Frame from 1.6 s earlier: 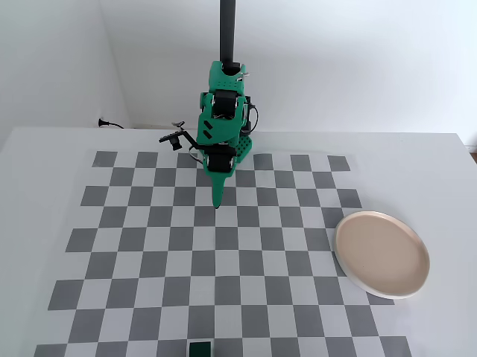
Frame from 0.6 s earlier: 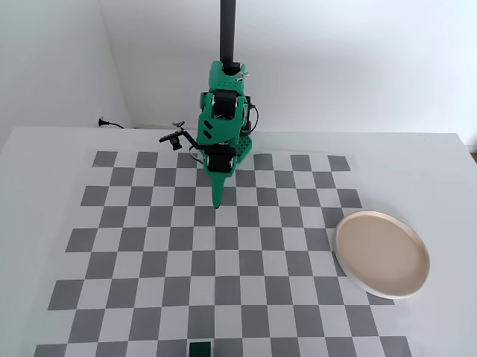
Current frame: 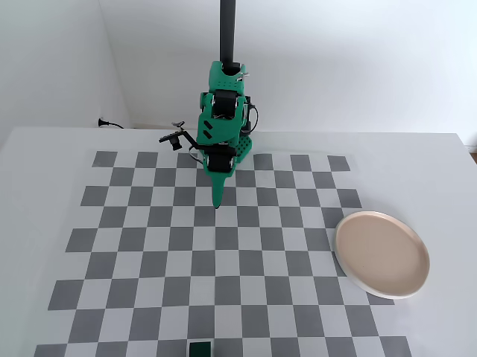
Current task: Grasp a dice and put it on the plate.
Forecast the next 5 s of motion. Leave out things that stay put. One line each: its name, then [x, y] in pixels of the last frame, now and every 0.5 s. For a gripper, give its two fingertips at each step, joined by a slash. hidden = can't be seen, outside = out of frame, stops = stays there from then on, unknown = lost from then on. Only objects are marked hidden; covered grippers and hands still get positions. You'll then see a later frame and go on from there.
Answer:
gripper: [215, 209]/[215, 209] [215, 209]/[215, 209] [214, 216]/[214, 216] [202, 216]/[203, 216] [211, 219]/[228, 220] [208, 225]/[242, 227] [199, 246]/[233, 251] [192, 278]/[228, 284] [187, 313]/[223, 320] [183, 343]/[220, 349] [184, 353]/outside

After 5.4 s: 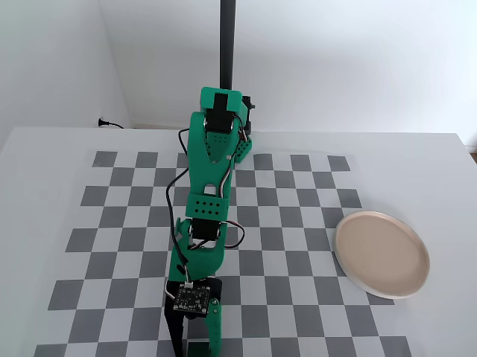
dark green cube: [198, 352] [201, 350] [247, 336] [311, 296] [354, 254] [370, 242] [382, 242] [377, 243] stops
gripper: outside outside [235, 351]/[254, 350] [302, 308]/[318, 303] [349, 267]/[361, 259] [365, 254]/[375, 244] [377, 253]/[386, 243] [372, 252]/[387, 236] [394, 229]/[407, 214] [367, 198]/[381, 186] [311, 197]/[314, 196]

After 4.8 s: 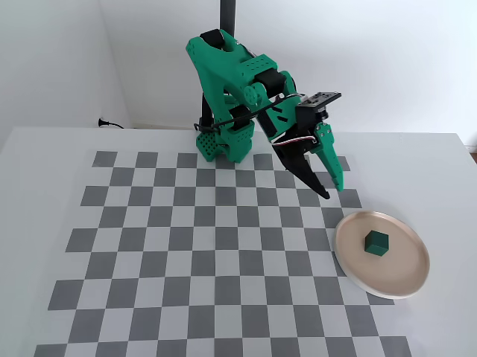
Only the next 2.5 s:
gripper: [330, 199]/[339, 193] [291, 196]/[291, 196] [265, 203]/[265, 203] [240, 215]/[240, 215] [223, 216]/[223, 216] [223, 215]/[223, 215]

